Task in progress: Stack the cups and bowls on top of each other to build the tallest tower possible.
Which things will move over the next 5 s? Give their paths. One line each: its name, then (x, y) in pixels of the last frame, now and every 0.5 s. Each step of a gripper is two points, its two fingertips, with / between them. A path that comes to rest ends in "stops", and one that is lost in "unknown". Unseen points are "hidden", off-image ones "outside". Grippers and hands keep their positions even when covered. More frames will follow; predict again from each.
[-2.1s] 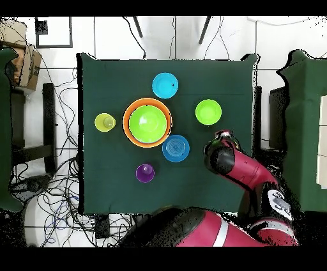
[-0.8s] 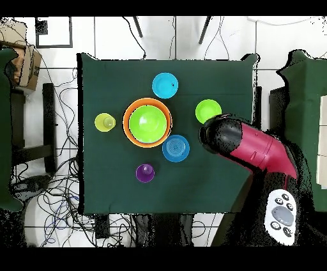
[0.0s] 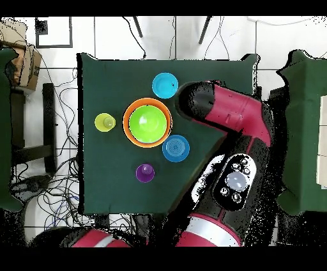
yellow cup: hidden hidden hidden (189, 99) (184, 89) (178, 83) (177, 83) (175, 84) (170, 84) (163, 82) (161, 82)
gripper: (221, 96)/(221, 96) (209, 92)/(209, 92) (204, 94)/(204, 94) (194, 88)/(194, 88) (188, 75)/(188, 75) (185, 72)/(185, 72) (185, 75)/(185, 75) (185, 75)/(185, 75) (176, 78)/(176, 78) (172, 76)/(172, 76) (171, 77)/(171, 77)

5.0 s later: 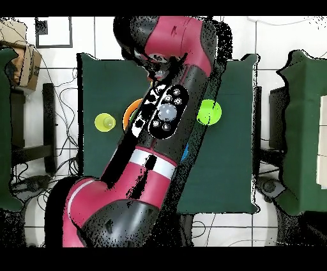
yellow cup: (161, 82) hidden hidden hidden hidden (146, 83) (142, 89) (144, 98) (149, 100) (155, 103) (161, 110)
gripper: (171, 77)/(171, 77) (172, 84)/(172, 84) (172, 83)/(172, 83) (172, 75)/(172, 75) (168, 71)/(168, 71) (159, 76)/(159, 76) (148, 80)/(148, 80) (151, 91)/(151, 91) (158, 90)/(158, 90) (163, 94)/(163, 94) (167, 102)/(167, 102)

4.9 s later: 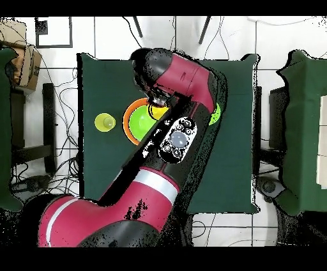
yellow cup: (160, 110) (163, 112) (164, 113) (165, 114) (163, 113) (161, 110) (158, 106) (160, 107) (158, 115) (152, 120) (155, 120)
gripper: (166, 101)/(166, 101) (170, 104)/(170, 104) (171, 108)/(171, 108) (171, 106)/(171, 106) (170, 105)/(170, 105) (167, 101)/(167, 101) (165, 96)/(165, 96) (168, 96)/(168, 96) (165, 109)/(165, 109) (160, 111)/(160, 111) (161, 111)/(161, 111)

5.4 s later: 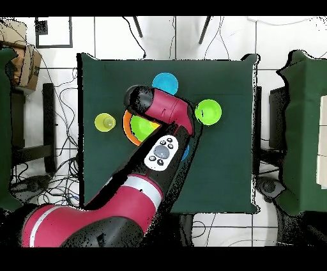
gripper: (164, 111)/(164, 111) (163, 114)/(163, 114) (164, 109)/(162, 119) (164, 109)/(162, 119) (163, 109)/(160, 119) (159, 110)/(156, 120) (165, 105)/(161, 116) (204, 107)/(200, 118) (213, 121)/(210, 131) (210, 125)/(207, 135) (220, 125)/(218, 135)

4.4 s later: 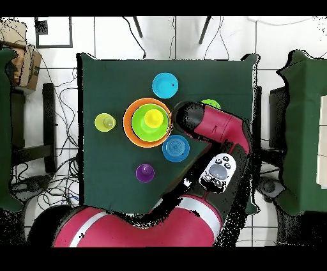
gripper: (210, 124)/(208, 135) (214, 125)/(212, 135) (225, 127)/(223, 137) (227, 125)/(225, 135) (227, 116)/(226, 126) (222, 111)/(221, 121) (211, 103)/(209, 113) (207, 98)/(204, 108) (205, 98)/(202, 108) (203, 101)/(201, 110) (203, 101)/(202, 110)

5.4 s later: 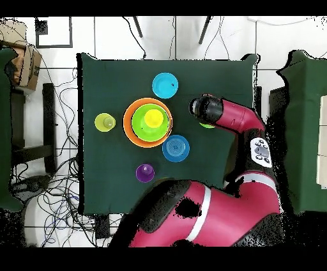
small green bowl: (209, 116) (210, 121) (210, 120) (208, 120) (203, 122) (201, 125) (198, 122) (192, 114) (182, 106) (174, 103) (174, 102)
gripper: (209, 102)/(208, 111) (210, 107)/(210, 112) (212, 107)/(212, 109) (211, 110)/(211, 110) (206, 110)/(206, 110) (203, 113)/(203, 113) (199, 110)/(199, 110) (195, 98)/(195, 98) (183, 89)/(183, 89) (177, 89)/(177, 89) (173, 91)/(173, 91)

